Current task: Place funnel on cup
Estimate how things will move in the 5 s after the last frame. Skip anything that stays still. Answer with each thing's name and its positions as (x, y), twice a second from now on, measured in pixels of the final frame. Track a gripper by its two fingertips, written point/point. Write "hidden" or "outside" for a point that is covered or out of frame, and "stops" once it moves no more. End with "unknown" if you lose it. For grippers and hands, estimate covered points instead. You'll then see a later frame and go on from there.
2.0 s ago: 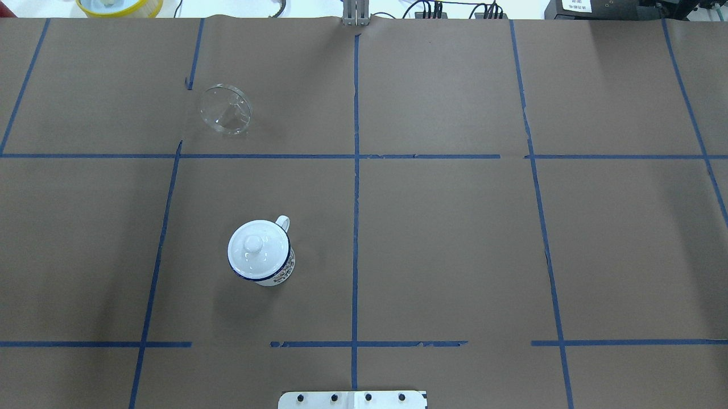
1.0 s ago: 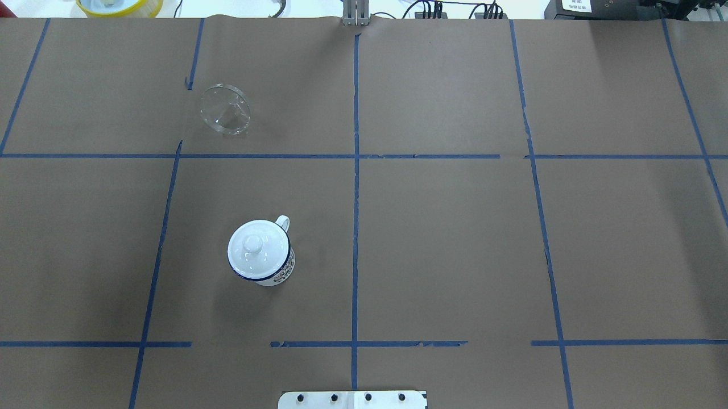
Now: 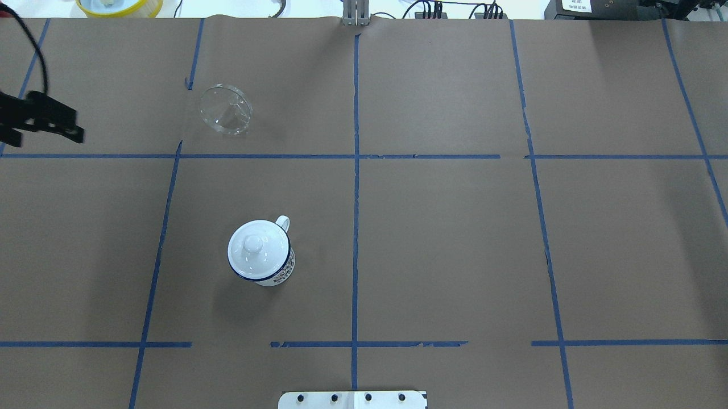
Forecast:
white lid with knob: (258, 249) (258, 249) (258, 249) (258, 249) (258, 249) (258, 249) (258, 249) (237, 239) (211, 226) (186, 214) (189, 216)
robot's left gripper: (21, 141)/(79, 138) (146, 190)/(202, 185) (215, 235)/(269, 231) (233, 245)/(283, 240) (229, 245)/(279, 241) (237, 245)/(275, 241) (246, 243)/(267, 242) (225, 224)/(245, 222) (175, 201)/(195, 202) (171, 208)/(188, 209) (175, 211)/(192, 212)

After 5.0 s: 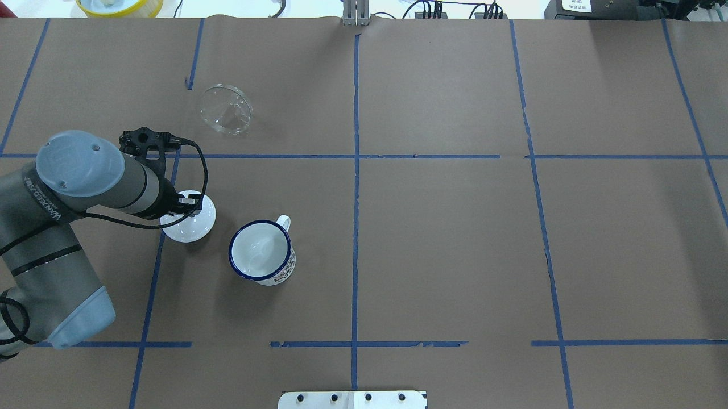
clear glass funnel: (226, 109) (226, 109) (226, 109) (226, 109) (226, 109) (226, 109) (226, 109) (218, 89) (196, 76) hidden hidden
robot's left gripper: (175, 211)/(192, 212) (163, 209)/(204, 211) (174, 191)/(218, 181) (202, 145)/(234, 114) (213, 111)/(236, 78) (215, 107)/(235, 77) (224, 101)/(238, 81) (230, 71)/(232, 68) (204, 48)/(208, 45) (195, 110)/(200, 108) (233, 199)/(238, 199)

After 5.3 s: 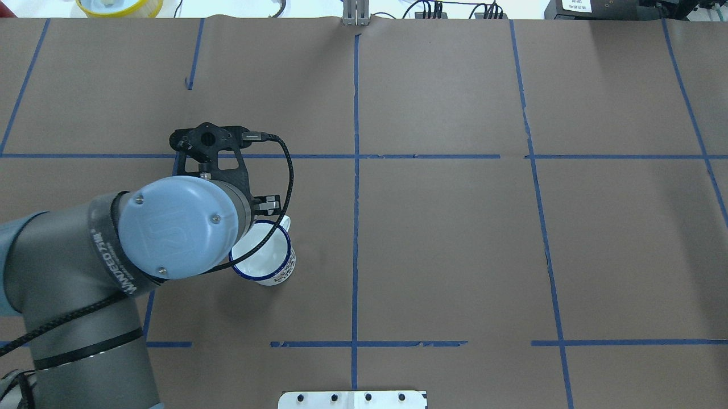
clear glass funnel: hidden hidden (246, 232) hidden (257, 249) stops
robot's left gripper: (246, 213)/(252, 212) (271, 224)/(276, 224) (268, 231)/(278, 231) (246, 227)/(296, 227) (249, 196)/(302, 198) (202, 119)/(255, 128) (101, 60)/(152, 75) outside outside outside outside

